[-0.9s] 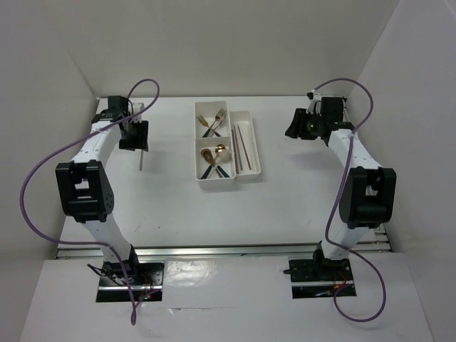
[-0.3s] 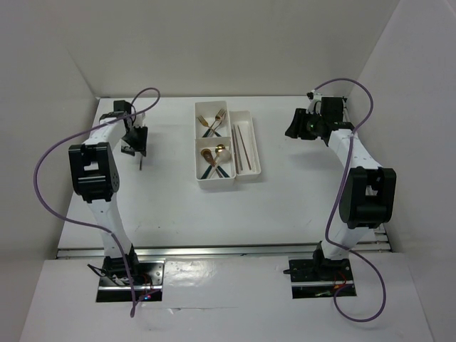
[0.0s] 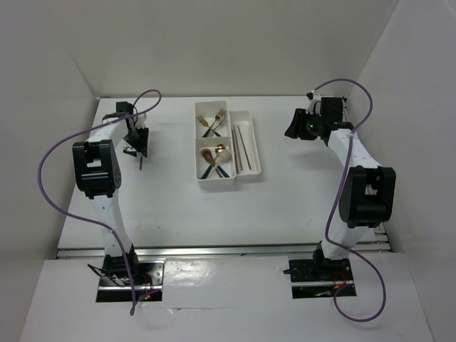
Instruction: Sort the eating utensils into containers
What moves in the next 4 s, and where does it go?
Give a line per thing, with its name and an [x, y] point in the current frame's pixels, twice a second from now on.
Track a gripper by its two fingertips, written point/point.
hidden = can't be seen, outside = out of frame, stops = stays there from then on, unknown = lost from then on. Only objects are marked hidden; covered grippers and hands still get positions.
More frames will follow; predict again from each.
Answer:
silver metal chopstick: [142, 148] [141, 147] [144, 131] [172, 111] [213, 116] [232, 128] [237, 136] [246, 150] [245, 150]
robot's left gripper: [136, 155]/[146, 155] [139, 153]/[142, 153] [143, 148]/[143, 148] [162, 88]/[162, 88] [220, 136]/[220, 136] [230, 136]/[230, 136] [238, 139]/[238, 139] [241, 143]/[245, 140] [218, 111]/[234, 108]

